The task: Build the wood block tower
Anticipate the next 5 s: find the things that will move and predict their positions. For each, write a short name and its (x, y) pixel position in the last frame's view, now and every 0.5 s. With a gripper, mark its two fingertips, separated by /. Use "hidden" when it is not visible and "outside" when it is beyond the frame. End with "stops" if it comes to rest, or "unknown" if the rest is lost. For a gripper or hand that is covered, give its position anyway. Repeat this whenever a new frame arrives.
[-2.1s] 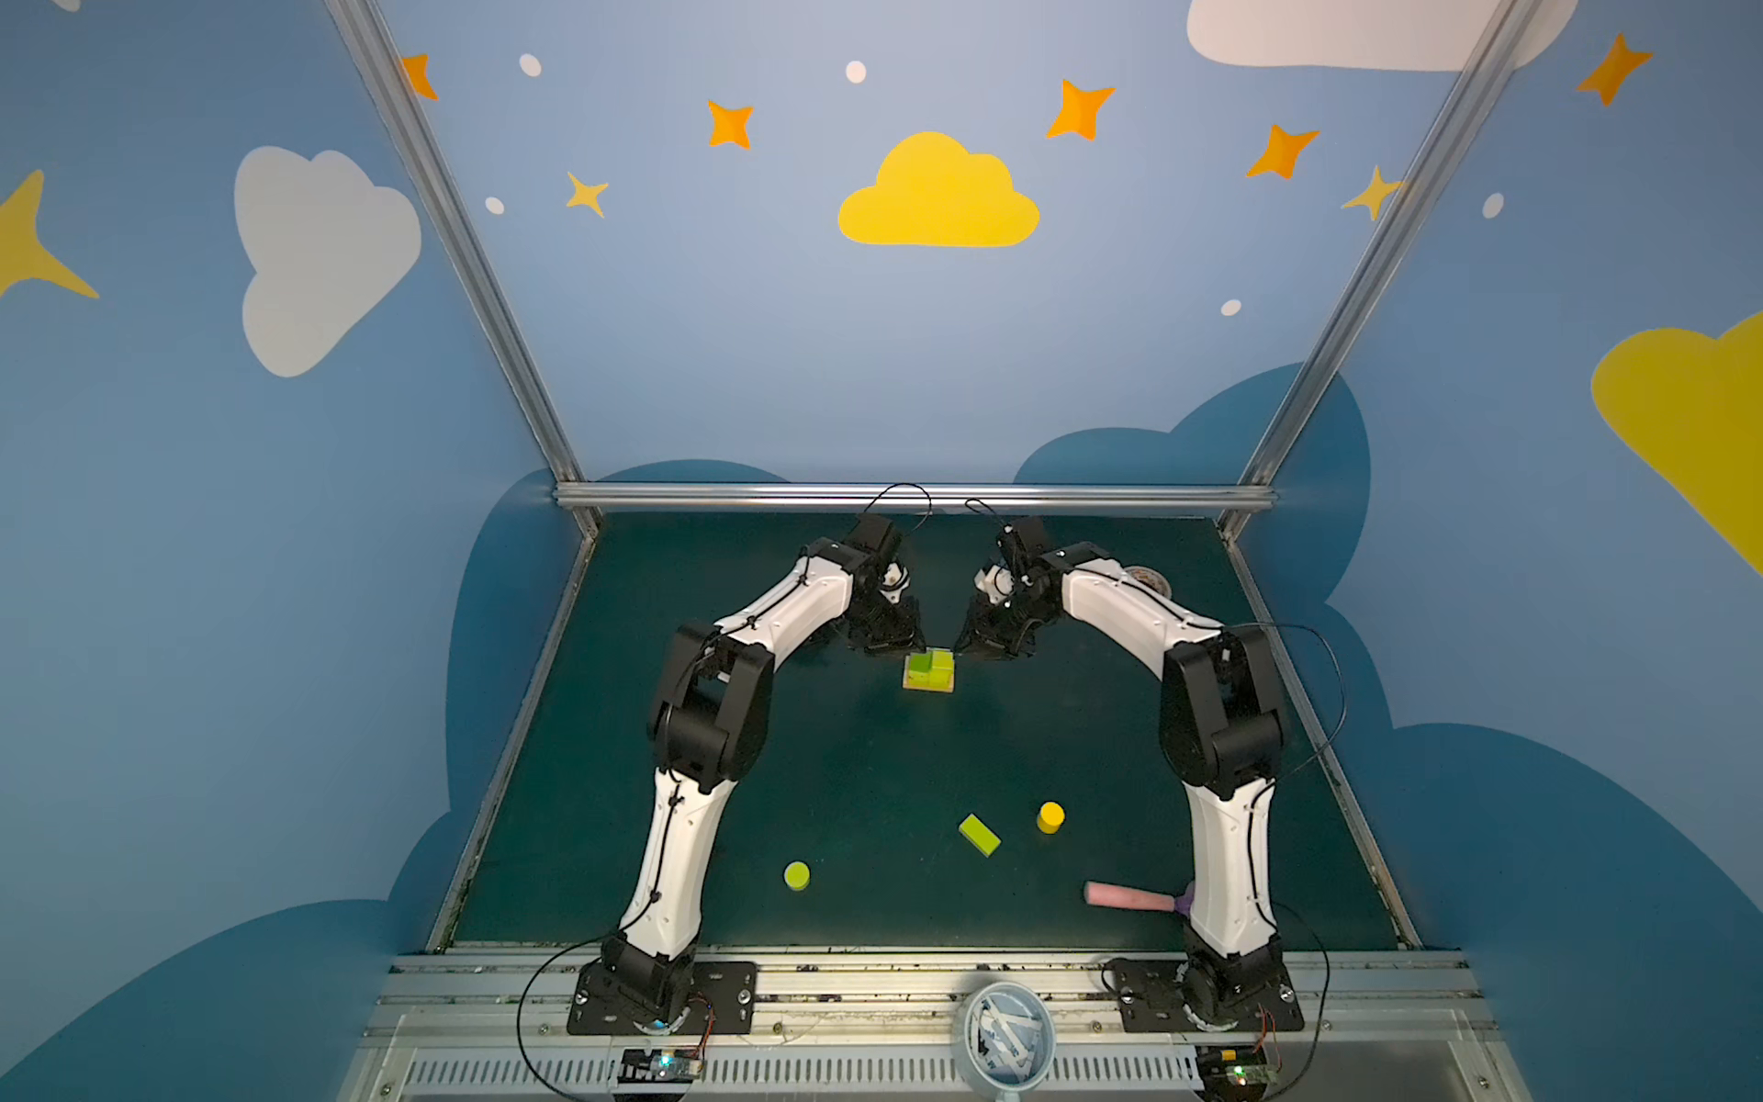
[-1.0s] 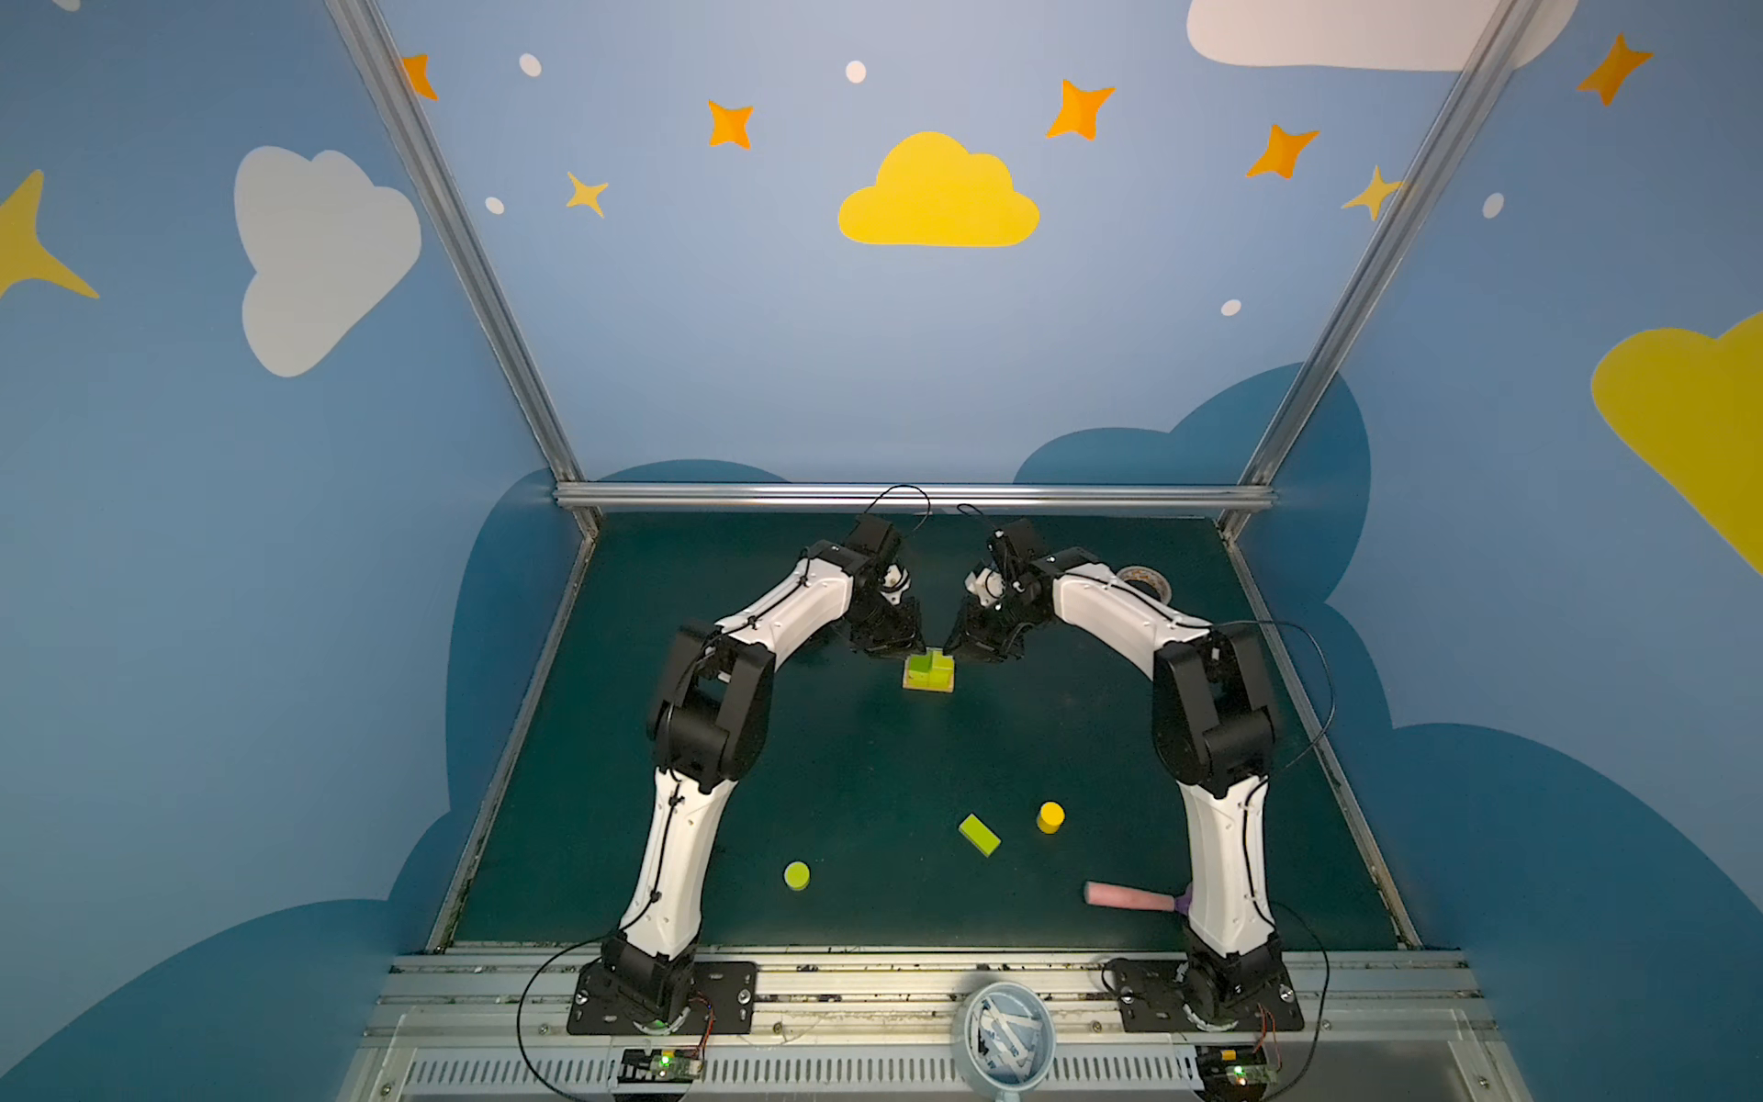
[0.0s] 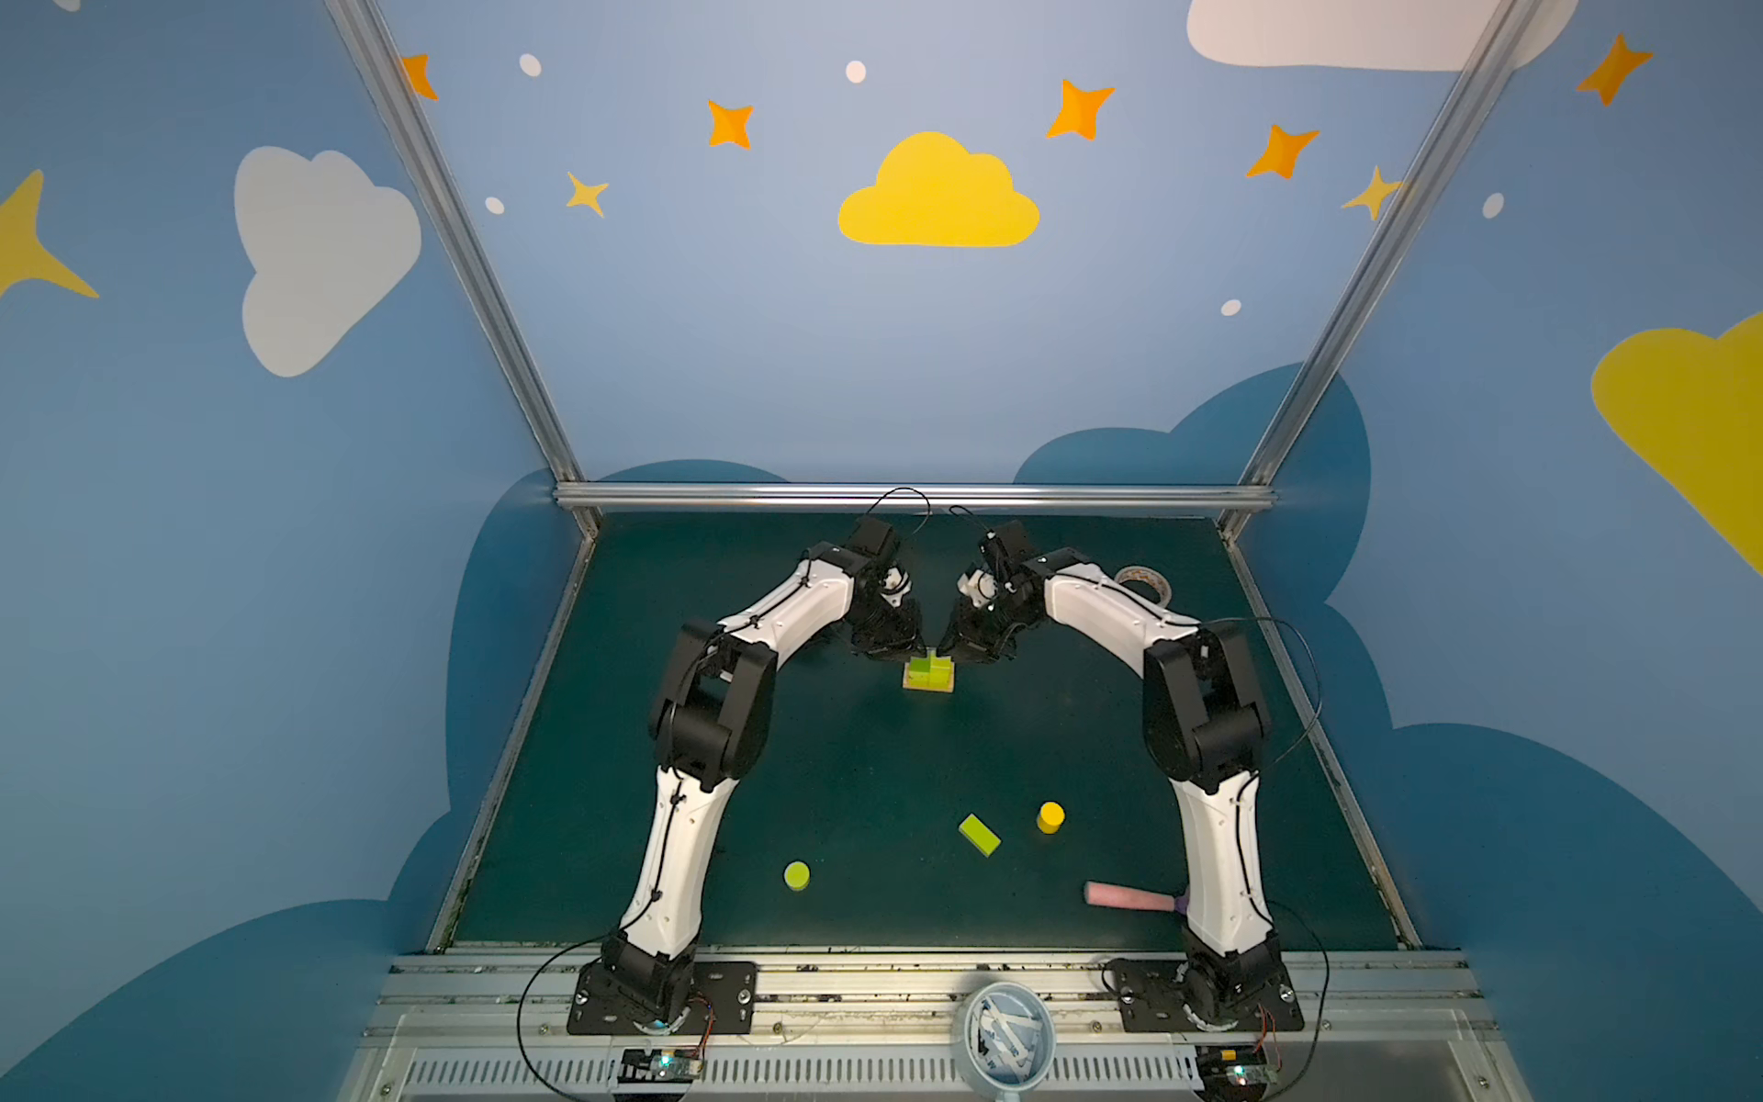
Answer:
left gripper: (906, 661)/(915, 656) (904, 661)/(913, 656) (903, 657)/(912, 651) (899, 638)/(909, 630) (907, 700)/(927, 685) (911, 787)/(938, 766) (943, 840)/(973, 815) (964, 863)/(997, 835) (973, 866)/(1006, 839) (973, 860)/(1006, 833) (970, 851)/(1003, 826)
right gripper: (937, 650)/(945, 658) (937, 650)/(945, 658) (937, 647)/(945, 655) (948, 634)/(954, 642) (970, 620)/(976, 630) (989, 634)/(995, 647) (1025, 629)/(1033, 648) (1045, 628)/(1051, 650) (1055, 628)/(1062, 650) stops

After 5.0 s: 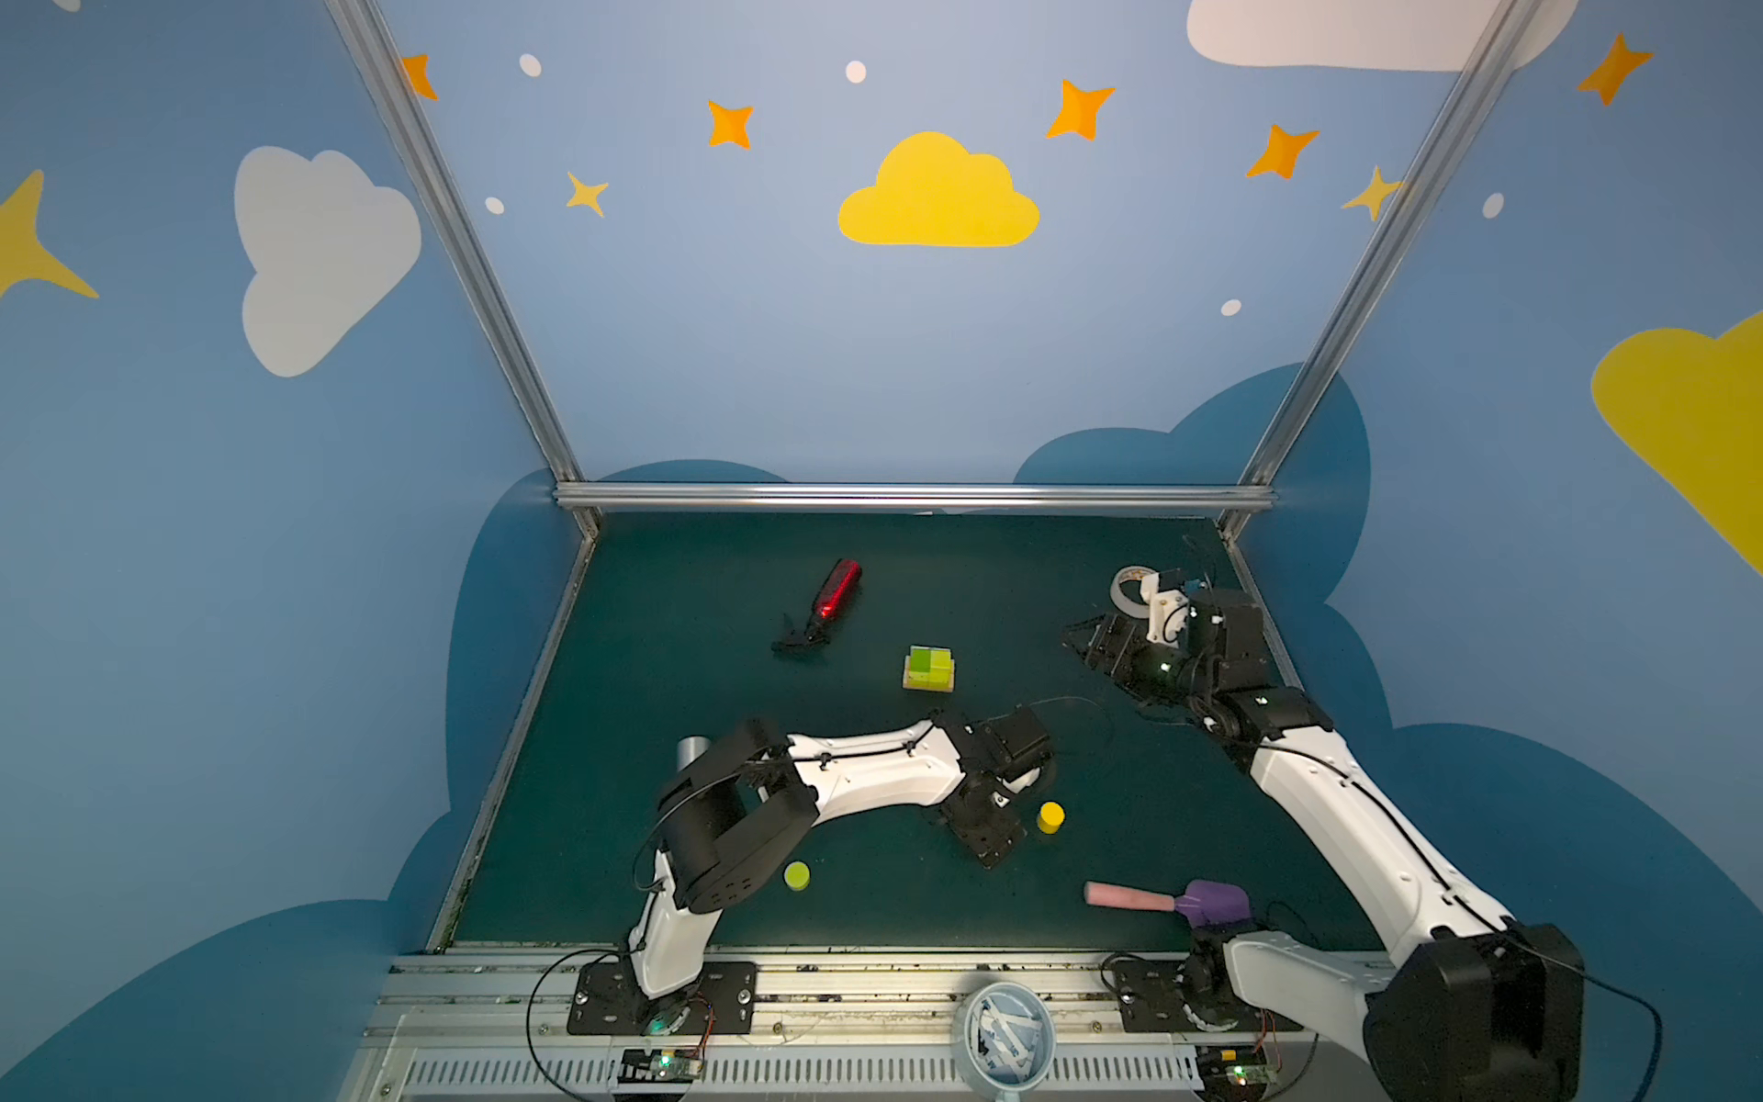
left gripper: (970, 851)/(1003, 826) (968, 848)/(999, 824) (969, 846)/(995, 826) (972, 843)/(989, 826) (970, 838)/(986, 821) (967, 799)/(981, 780) (953, 718)/(962, 699) (941, 665)/(946, 646) (931, 653)/(934, 636) stops

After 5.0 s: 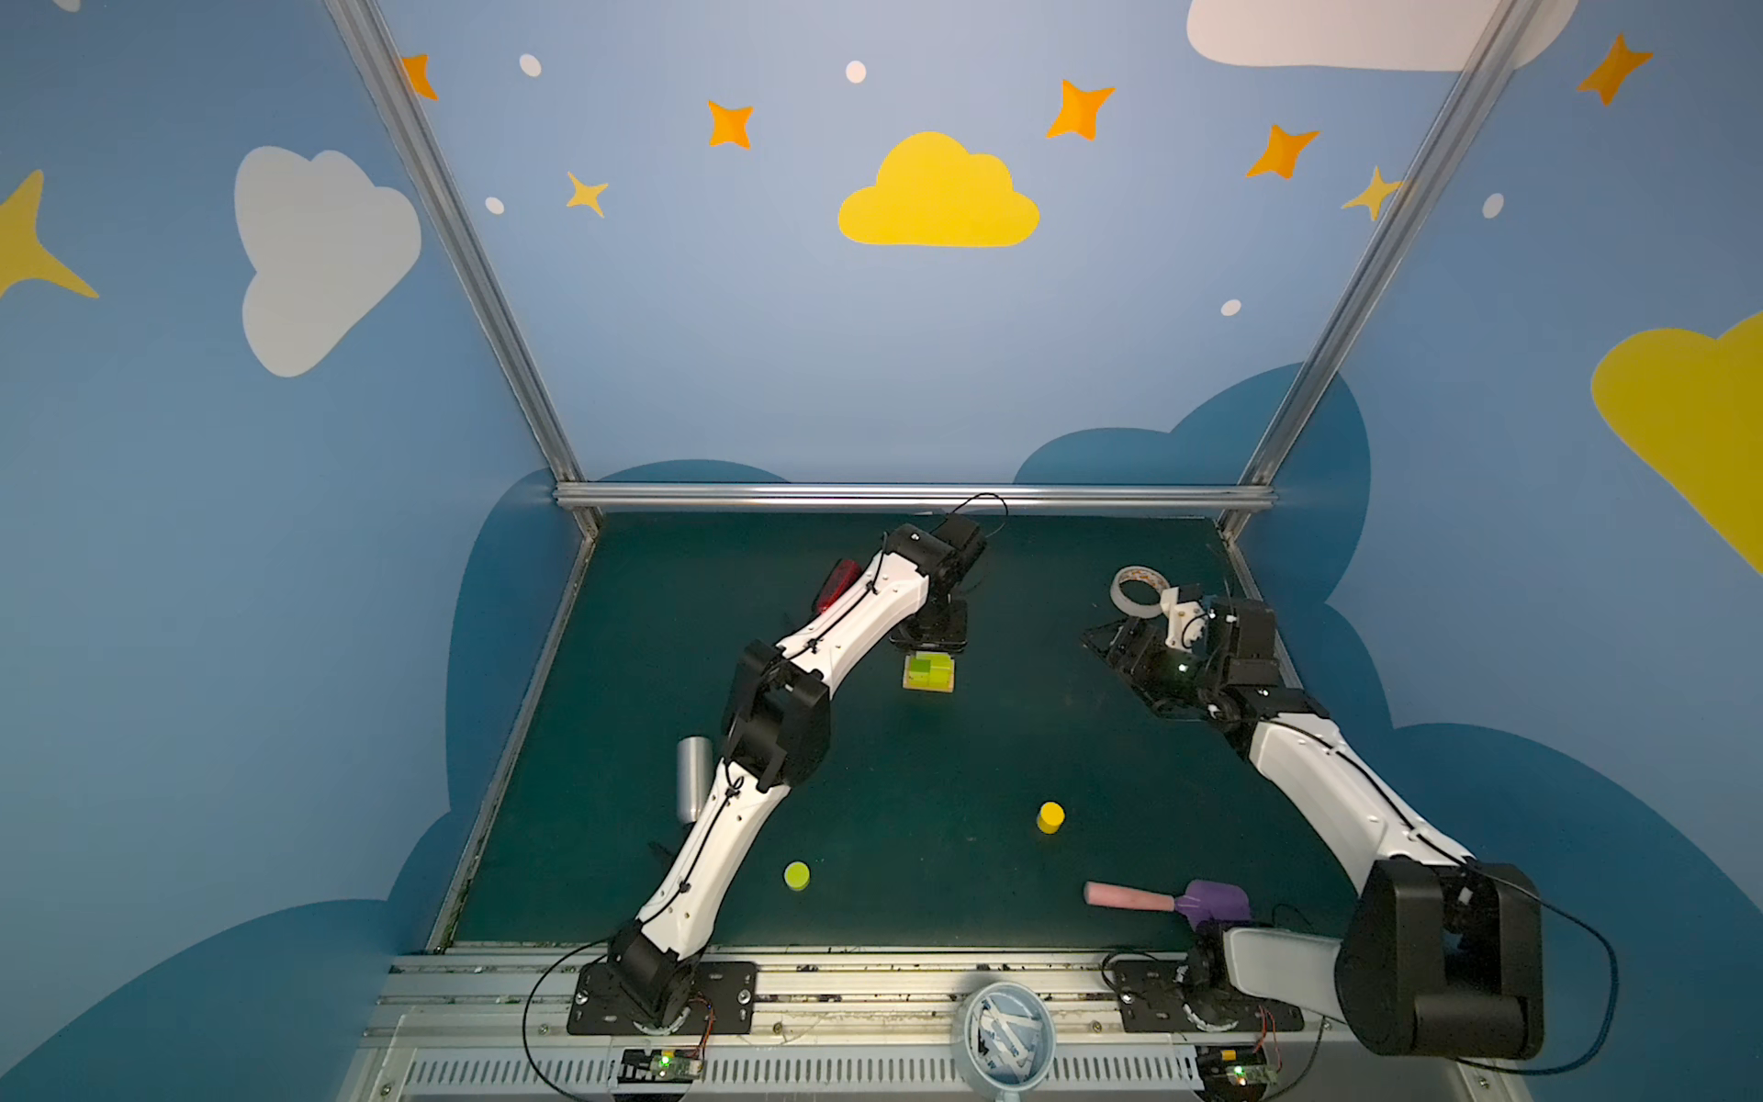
left gripper: (931, 658)/(931, 642) (931, 656)/(931, 639) (931, 658)/(931, 642) (931, 658)/(931, 642) (931, 658)/(931, 642) (931, 658)/(931, 641) (931, 658)/(931, 636) (917, 625)/(920, 606) (842, 731)/(844, 707) (789, 824)/(807, 805) (774, 861)/(817, 857)
right gripper: (1083, 634)/(1085, 653) (1083, 634)/(1085, 653) (1083, 634)/(1085, 653) (1083, 634)/(1085, 653) (1083, 634)/(1085, 653) (1083, 634)/(1085, 653) (1083, 634)/(1085, 653) (1080, 636)/(1083, 656) (1066, 648)/(1069, 669) (1056, 676)/(1058, 698) (1051, 695)/(1054, 717)

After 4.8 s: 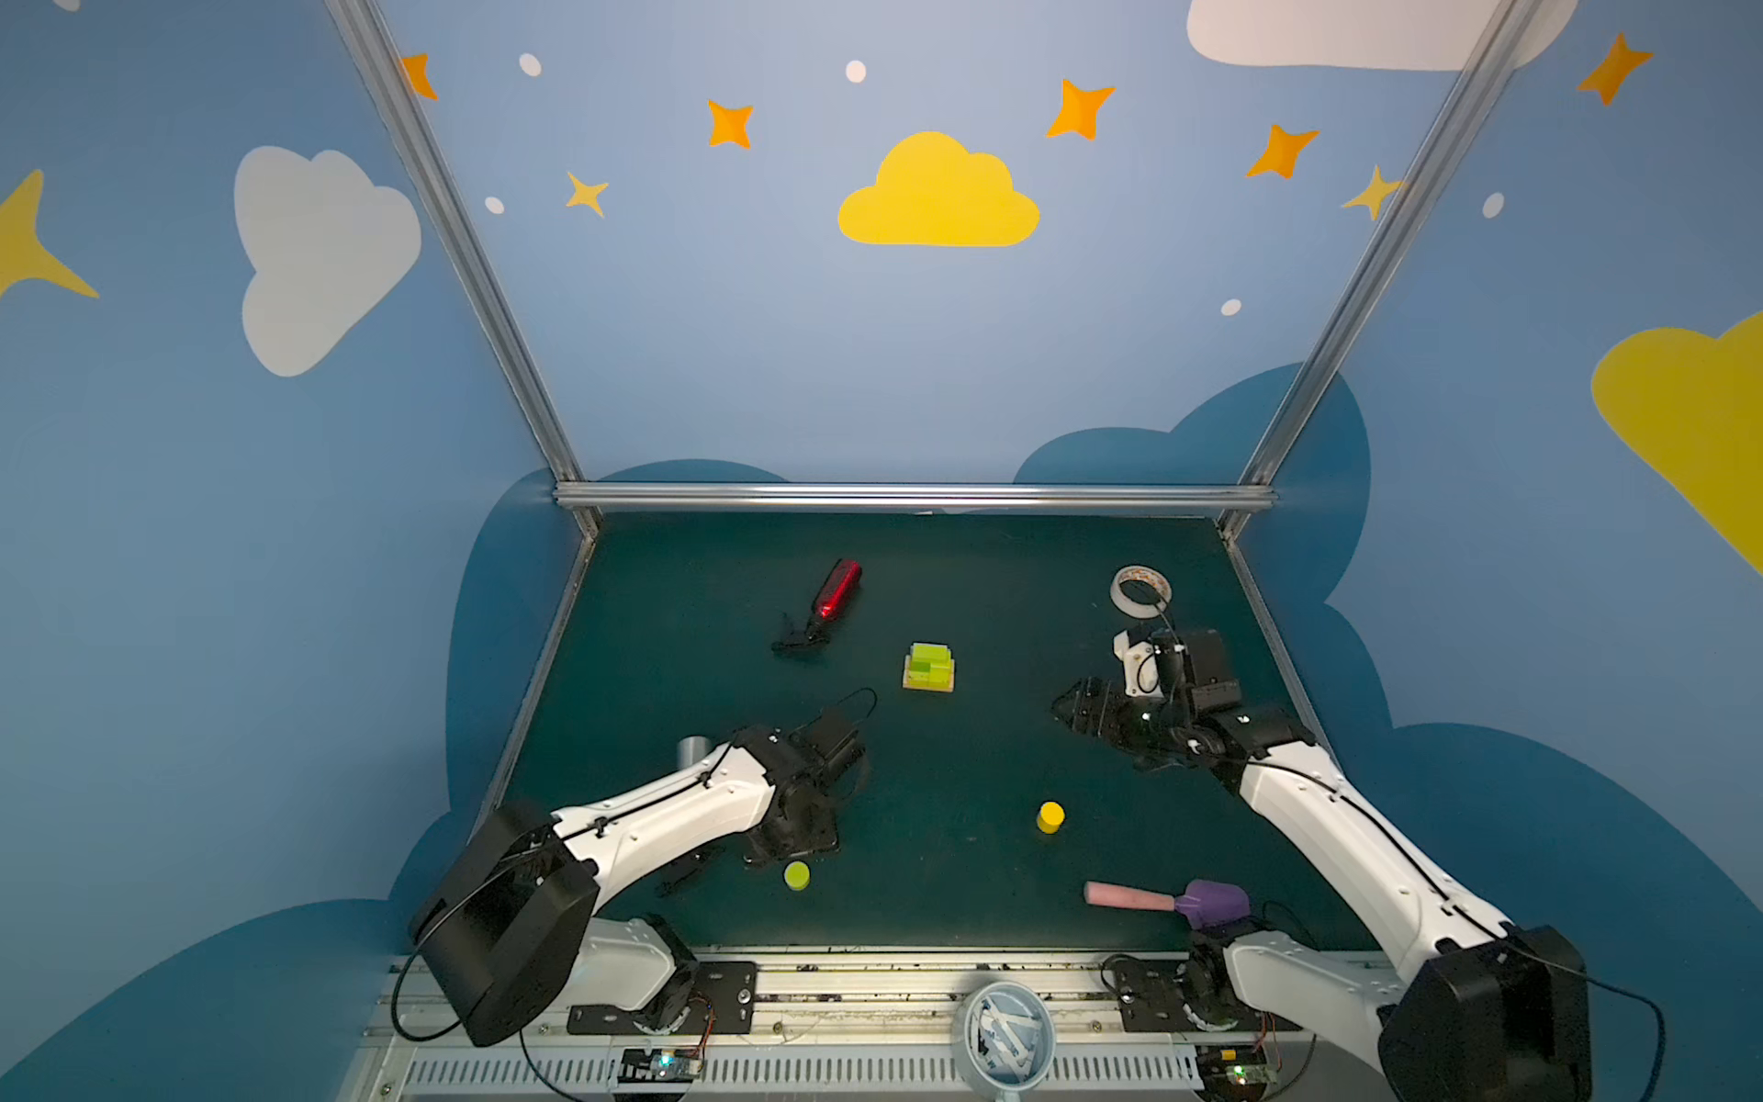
lime green cylinder block: (796, 876) (796, 876) (796, 876) (796, 876) (796, 876) (799, 872) (815, 850) (834, 806) (844, 770) stops
left gripper: (774, 857)/(815, 851) (774, 868)/(820, 865) (774, 879)/(821, 877) (779, 882)/(816, 879) (783, 882)/(812, 879) (788, 877)/(813, 874) (802, 853)/(829, 851) (820, 807)/(847, 804) (830, 768)/(858, 765) (828, 753)/(865, 750) (823, 739)/(864, 735)
right gripper: (1052, 694)/(1055, 716) (1050, 697)/(1053, 719) (1045, 699)/(1048, 721) (1044, 700)/(1047, 722) (1044, 702)/(1047, 724) (1043, 706)/(1046, 728) (1039, 724)/(1042, 746) (1047, 760)/(1052, 787) (1043, 784)/(1053, 812) (1039, 799)/(1058, 821) (1039, 811)/(1061, 824)

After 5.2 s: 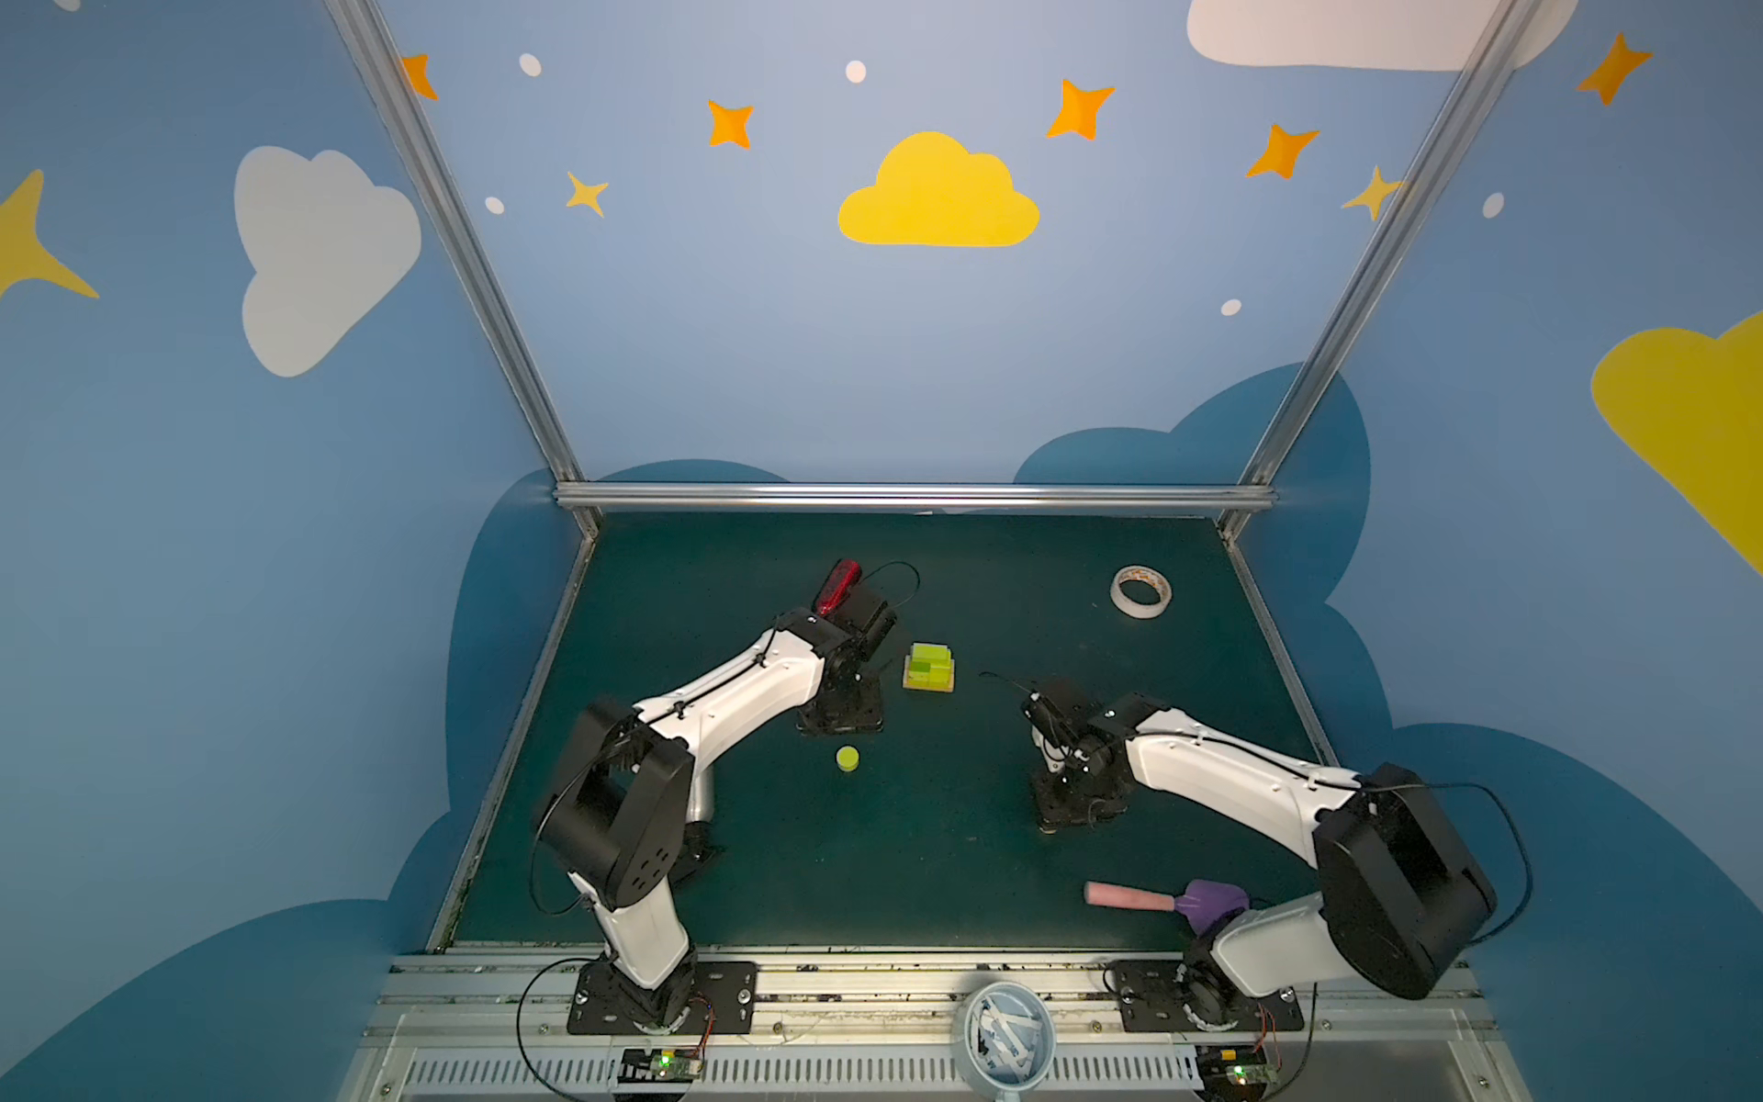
yellow cylinder block: (1050, 818) hidden hidden hidden (955, 677) (933, 654) stops
left gripper: (821, 733)/(862, 727) (813, 732)/(855, 726) (806, 731)/(847, 725) (796, 730)/(837, 725) (783, 728)/(825, 722) stops
right gripper: (1039, 815)/(1061, 824) (1027, 792)/(1049, 800) (1015, 769)/(1037, 777) (988, 726)/(1010, 733) (944, 676)/(966, 676) (922, 654)/(944, 651) stops

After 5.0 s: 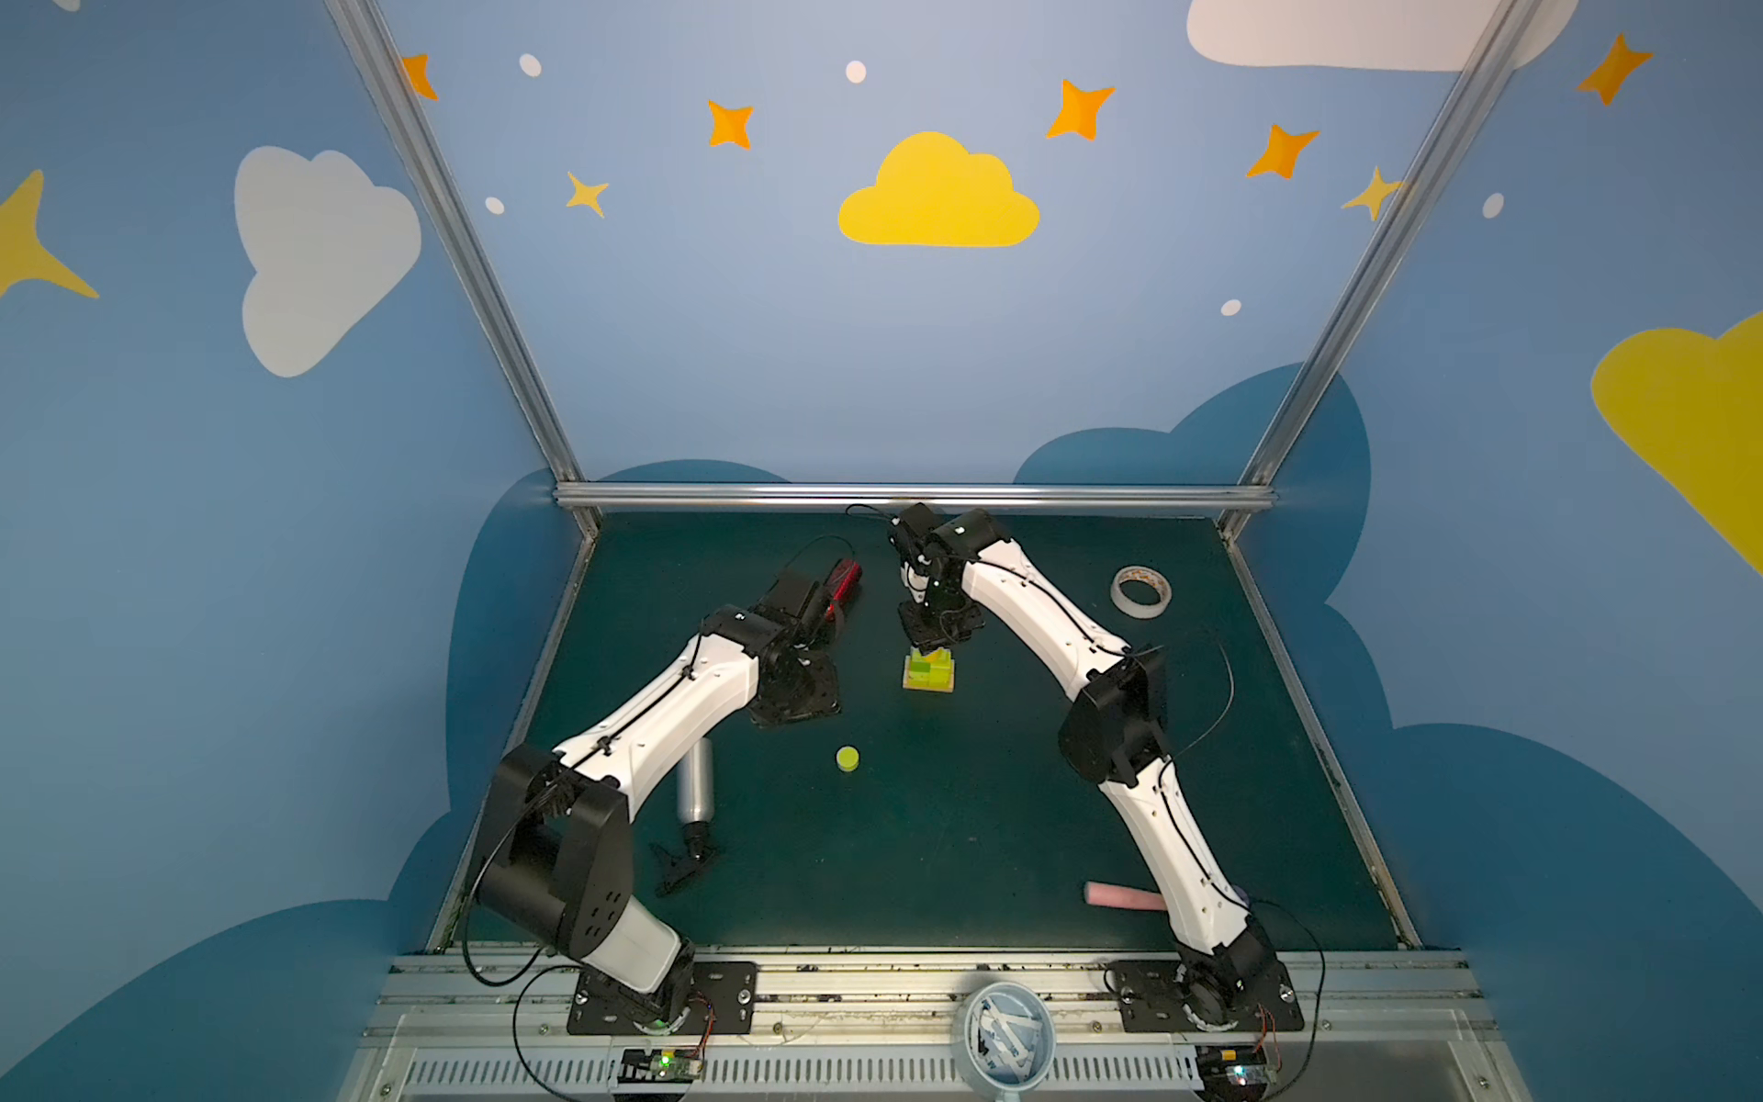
left gripper: (777, 725)/(818, 719) (777, 725)/(818, 719) (777, 725)/(818, 719) (777, 725)/(818, 719) (777, 725)/(818, 719) (777, 725)/(818, 719) (777, 726)/(818, 721) (781, 729)/(822, 724) (789, 733)/(830, 728) (803, 738)/(845, 733) (821, 744)/(862, 738)
right gripper: (920, 647)/(942, 642) (920, 647)/(942, 642) (920, 647)/(942, 642) (920, 646)/(942, 640) (919, 645)/(943, 639) (914, 645)/(948, 639) (909, 635)/(947, 629) (938, 618)/(967, 624) (990, 605)/(1006, 627) (1038, 624)/(1049, 654) (1074, 631)/(1085, 667)

